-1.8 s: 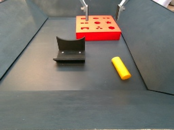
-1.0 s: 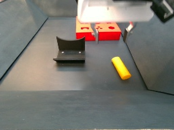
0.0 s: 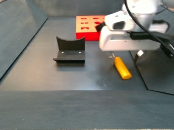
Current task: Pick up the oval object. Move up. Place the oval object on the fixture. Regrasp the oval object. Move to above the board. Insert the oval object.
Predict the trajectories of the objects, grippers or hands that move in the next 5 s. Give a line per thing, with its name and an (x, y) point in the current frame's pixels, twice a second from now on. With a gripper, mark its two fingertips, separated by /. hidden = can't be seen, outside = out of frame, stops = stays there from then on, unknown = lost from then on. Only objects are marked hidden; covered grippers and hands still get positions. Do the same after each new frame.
yellow oval peg: (122, 68) (122, 68) (122, 68) (123, 67) (124, 66) (125, 65) (127, 60) (131, 50) (135, 39) (139, 29) (127, 19)
gripper: (113, 63)/(133, 63) (108, 66)/(128, 65) (112, 64)/(132, 64) (117, 64)/(126, 64) (118, 63)/(126, 63) (117, 62)/(126, 62) (118, 56)/(128, 56) (120, 49)/(130, 49) (122, 40)/(132, 40) (127, 25)/(138, 26) (116, 15)/(127, 16)

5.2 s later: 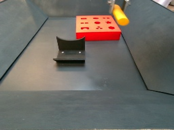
yellow oval peg: (121, 15) (109, 12) (100, 14) (90, 15) (81, 16) (72, 16) (71, 29) (71, 36) (70, 43) (70, 47) (70, 47)
gripper: (111, 13)/(121, 13) (100, 9)/(110, 9) (91, 7)/(101, 8) (83, 11)/(93, 12) (76, 12)/(86, 12) (66, 11)/(77, 12) (66, 23)/(76, 23) (66, 40)/(75, 39) (66, 43)/(74, 43) (59, 36)/(79, 36) (56, 21)/(78, 21)

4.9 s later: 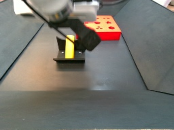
gripper: (57, 24)/(78, 24) (56, 8)/(78, 7) (57, 4)/(79, 2) (57, 6)/(80, 3) (57, 6)/(80, 3) (57, 5)/(81, 3) (56, 3)/(81, 2) (58, 11)/(82, 9) (61, 28)/(83, 26) (62, 41)/(82, 39) (62, 44)/(81, 42)

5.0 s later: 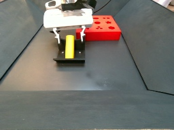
yellow oval peg: (70, 47) (66, 35) (62, 22) (59, 12) hidden hidden hidden hidden hidden hidden hidden
gripper: (62, 44)/(81, 42) (66, 41)/(75, 40) (59, 24)/(69, 23) (52, 4)/(62, 3) outside outside outside outside outside outside outside

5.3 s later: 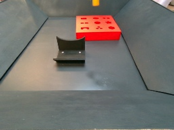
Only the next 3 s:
yellow oval peg: (96, 0) (95, 2) (96, 5) (97, 8) (97, 9) (96, 10) (96, 13)
gripper: outside outside (92, 2)/(98, 1) (93, 6)/(100, 6) (93, 7)/(100, 7) (92, 8)/(99, 7) (93, 10)/(99, 10)

